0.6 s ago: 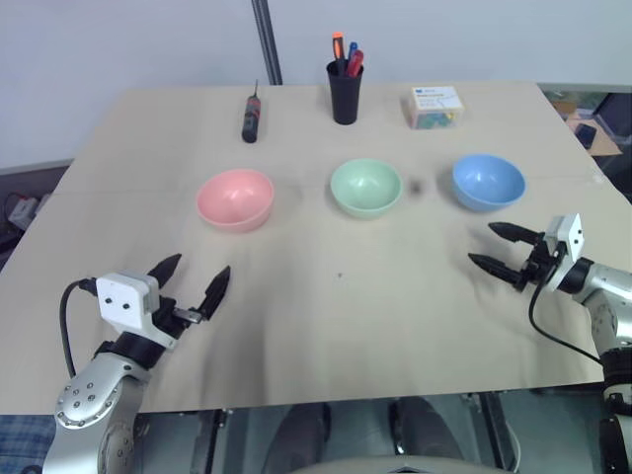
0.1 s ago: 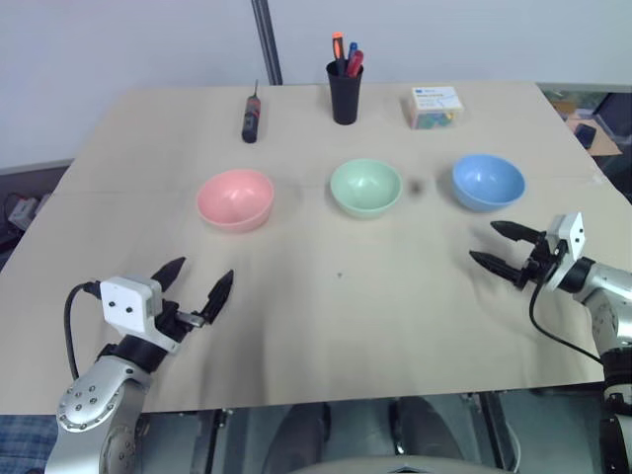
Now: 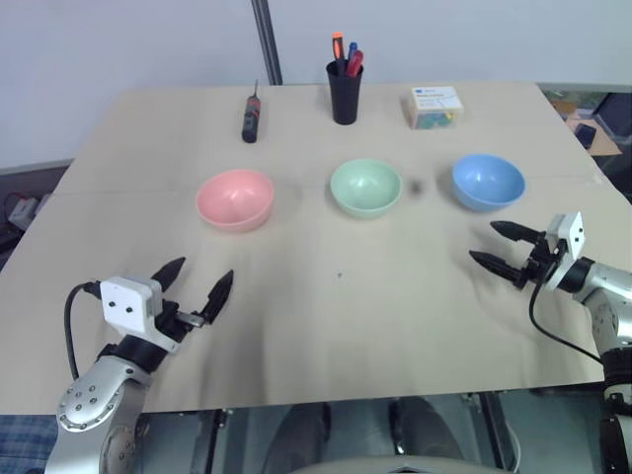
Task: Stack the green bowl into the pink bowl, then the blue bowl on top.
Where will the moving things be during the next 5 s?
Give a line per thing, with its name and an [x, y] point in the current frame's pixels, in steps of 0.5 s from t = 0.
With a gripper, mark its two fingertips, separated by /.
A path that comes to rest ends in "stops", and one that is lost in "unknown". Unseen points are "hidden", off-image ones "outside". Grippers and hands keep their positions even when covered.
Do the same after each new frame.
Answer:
pink bowl: [236, 200] [236, 200] [236, 200] [225, 199] [214, 197] [297, 234] [363, 262] [363, 256] [366, 262] [366, 262] [362, 267]
left gripper: [186, 257]/[233, 270] [197, 235]/[243, 245] [208, 212]/[253, 221] [222, 207]/[257, 217] [232, 205]/[255, 214] [308, 255]/[318, 268] [364, 280]/[368, 300] [342, 202]/[362, 249] [210, 202]/[256, 229] [156, 232]/[211, 251] [165, 237]/[219, 260]
right gripper: [490, 223]/[469, 252] [469, 217]/[451, 253] [448, 211]/[433, 255] [437, 213]/[424, 262] [439, 213]/[425, 263] [441, 213]/[425, 262] [442, 211]/[426, 260] [442, 206]/[429, 256] [393, 157]/[380, 204] [333, 171]/[329, 215] [349, 189]/[345, 208]

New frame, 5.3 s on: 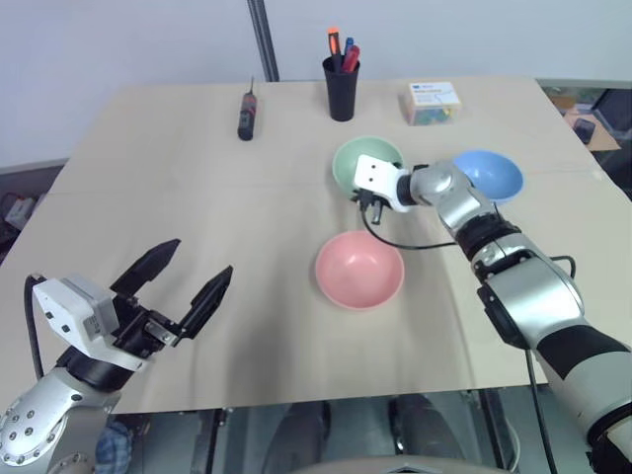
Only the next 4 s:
green bowl: [367, 169] [384, 193] [372, 234] [363, 263] [361, 268] [361, 268] [361, 268] [361, 268] [358, 262]
blue bowl: [489, 183] [489, 183] [489, 183] [489, 183] [485, 178] [480, 173] [449, 177] [382, 192] [360, 243]
left gripper: [181, 239]/[232, 266] [204, 232]/[245, 264] [225, 219]/[259, 256] [235, 215]/[266, 253] [244, 212]/[275, 250] [254, 209]/[284, 246] [259, 209]/[289, 247] [263, 213]/[291, 252] [264, 213]/[291, 250]
right gripper: [354, 191]/[350, 199] [385, 219]/[381, 234] [374, 266]/[373, 281] [371, 220]/[375, 261] [402, 198]/[403, 232] [440, 188]/[436, 204] [434, 196]/[426, 207] [383, 222]/[371, 242] [360, 231]/[364, 269]

